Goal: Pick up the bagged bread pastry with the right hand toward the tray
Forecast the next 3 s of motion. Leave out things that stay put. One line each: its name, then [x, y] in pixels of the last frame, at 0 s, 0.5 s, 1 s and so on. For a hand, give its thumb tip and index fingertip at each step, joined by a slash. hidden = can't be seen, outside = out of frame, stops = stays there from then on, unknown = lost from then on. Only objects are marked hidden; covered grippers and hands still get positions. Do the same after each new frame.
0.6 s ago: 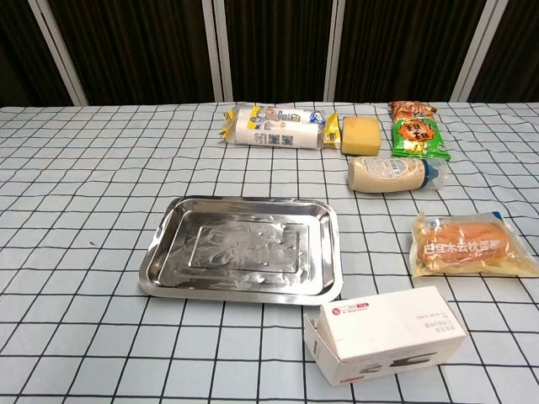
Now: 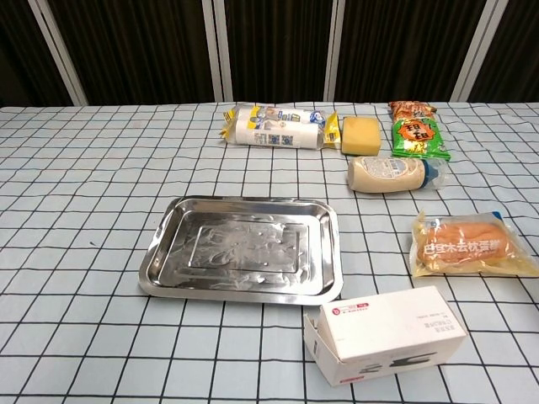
bagged bread pastry: [469, 246] [469, 246] [473, 254] [464, 264] [392, 238] [301, 238] [282, 242]
right robot hand: outside [456, 287]/[414, 198] [432, 276]/[398, 213] [416, 258]/[405, 237] [346, 233]/[337, 215] [255, 235]/[247, 218] [236, 243]/[227, 227]

